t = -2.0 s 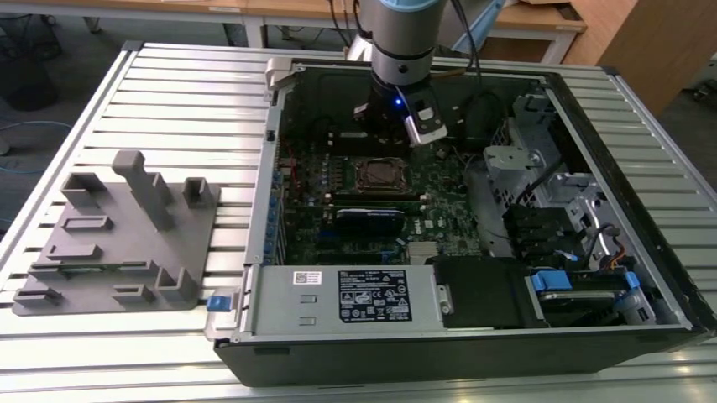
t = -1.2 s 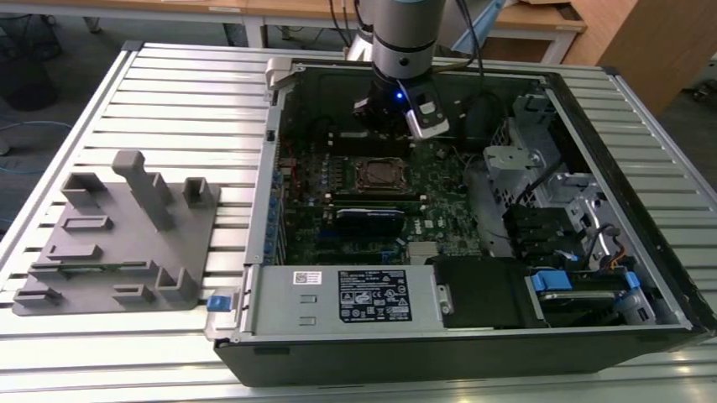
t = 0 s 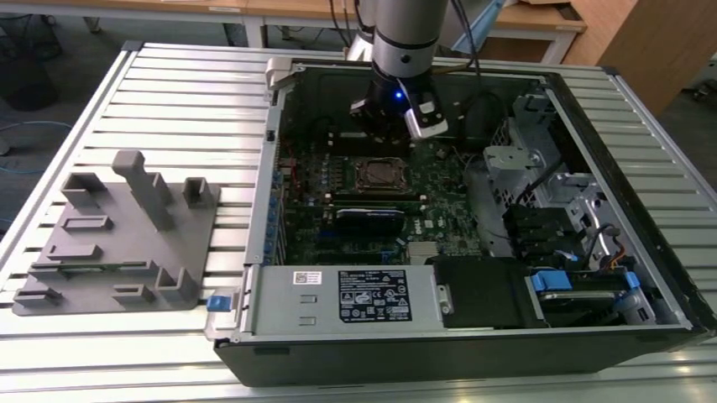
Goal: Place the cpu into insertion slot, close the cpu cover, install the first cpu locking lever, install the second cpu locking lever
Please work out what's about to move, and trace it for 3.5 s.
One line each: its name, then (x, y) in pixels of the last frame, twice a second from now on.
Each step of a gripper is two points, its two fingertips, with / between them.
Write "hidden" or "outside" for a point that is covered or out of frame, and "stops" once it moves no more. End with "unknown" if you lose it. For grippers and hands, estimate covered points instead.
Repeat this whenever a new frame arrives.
gripper: (384, 161)/(384, 161) (384, 163)/(384, 163) (384, 167)/(384, 167) (384, 171)/(384, 171) (384, 175)/(384, 175) stops

